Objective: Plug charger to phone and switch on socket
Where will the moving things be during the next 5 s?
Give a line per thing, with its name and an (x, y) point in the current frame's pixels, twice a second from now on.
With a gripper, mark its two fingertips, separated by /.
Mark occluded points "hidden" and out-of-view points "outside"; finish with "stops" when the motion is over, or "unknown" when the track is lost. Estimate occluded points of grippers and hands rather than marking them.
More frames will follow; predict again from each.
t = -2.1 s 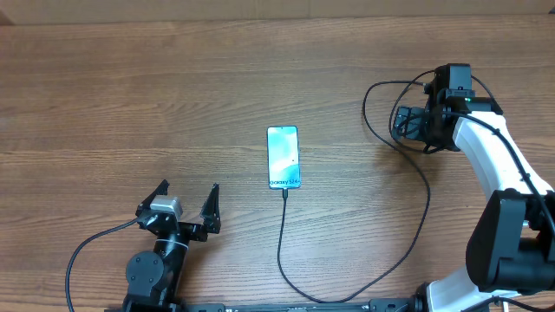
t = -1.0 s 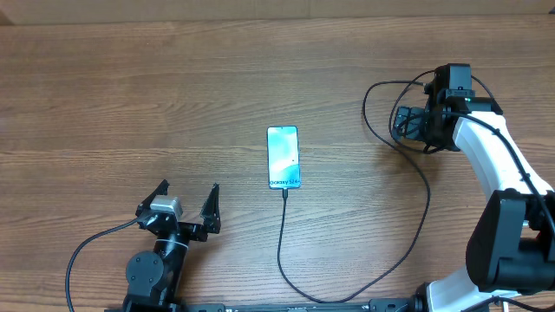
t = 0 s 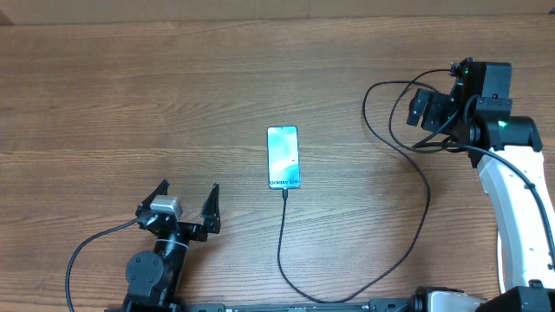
robot's right gripper: (413, 105)/(458, 116) (405, 132)/(448, 142) (397, 152)/(437, 161) (393, 157)/(432, 166) (393, 157)/(432, 166) (392, 160)/(430, 169) (391, 163)/(429, 170) (390, 162)/(429, 166) (389, 164)/(428, 166) (389, 168)/(428, 170) (386, 181)/(425, 183)

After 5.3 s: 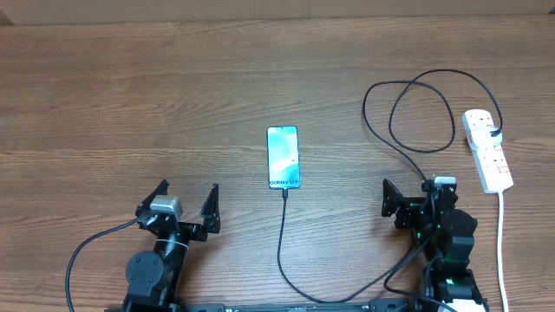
robot's right gripper: (387, 182)/(427, 182) (388, 183)/(428, 183) (382, 186)/(423, 182) (384, 181)/(428, 174) (390, 178)/(436, 170) stops

